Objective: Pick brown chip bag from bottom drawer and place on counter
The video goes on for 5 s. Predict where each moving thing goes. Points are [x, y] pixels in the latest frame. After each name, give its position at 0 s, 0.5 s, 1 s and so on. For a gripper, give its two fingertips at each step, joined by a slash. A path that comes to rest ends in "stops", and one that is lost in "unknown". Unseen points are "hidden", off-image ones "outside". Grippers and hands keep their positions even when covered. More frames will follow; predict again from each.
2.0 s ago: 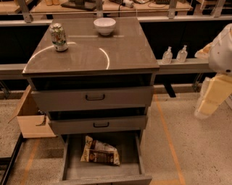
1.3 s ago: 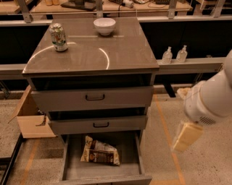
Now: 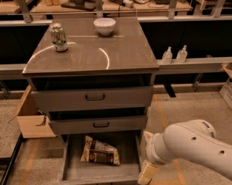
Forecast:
robot gripper with yellow fingers: [145, 133]/[142, 182] [146, 142]/[140, 184] [150, 143]/[140, 180] [146, 133]/[134, 164] [142, 135]/[129, 165] [140, 139]/[127, 167] [134, 144]/[121, 171] [129, 146]/[116, 172] [127, 145]/[115, 170] [125, 144]/[114, 168] [123, 145]/[112, 166]

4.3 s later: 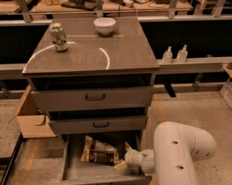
brown chip bag: [100, 152] [100, 152] [100, 152] [100, 152] [99, 154] [100, 154] [103, 156] [108, 156] [113, 154] [115, 152] [116, 151]
robot gripper with yellow fingers: [126, 143]/[115, 168] [123, 145]/[113, 167] [121, 146]/[111, 165] [116, 149]/[110, 161] [114, 152]/[110, 159] [115, 154]/[112, 159] [117, 155]/[115, 159] [120, 152]/[118, 157] [121, 150]/[120, 153] [123, 146]/[121, 149] [123, 144]/[122, 148]

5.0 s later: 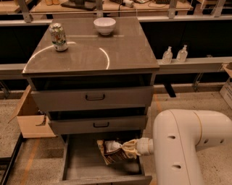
brown chip bag: [116, 151] [115, 148] [113, 144] [114, 134] [113, 124] [111, 118] [111, 118] [111, 113] [114, 104] [117, 92] [123, 79]
robot gripper with yellow fingers: [123, 144]/[122, 148] [123, 141]/[121, 144] [121, 135]/[120, 139] [121, 125]/[120, 129] [121, 112]/[120, 116] [120, 103]/[119, 108] [120, 103]/[119, 108] [121, 97]/[120, 102] [125, 86]/[124, 91] [128, 72]/[127, 76] [132, 52]/[131, 57]

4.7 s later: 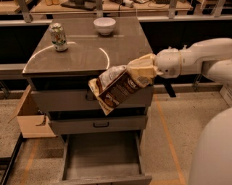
brown chip bag: [119, 87] [125, 75] [127, 70] [125, 69] [115, 63] [107, 57] [106, 53] [105, 51] [104, 51] [105, 52] [106, 53]
robot gripper with yellow fingers: [128, 65]/[128, 69] [133, 46]/[133, 51] [136, 39]/[136, 44] [133, 36]/[133, 41] [122, 32]/[121, 36] [114, 28]/[113, 32] [114, 28]/[113, 31] [114, 27]/[113, 31] [113, 27]/[112, 31] [115, 22]/[113, 30] [118, 17]/[113, 30]

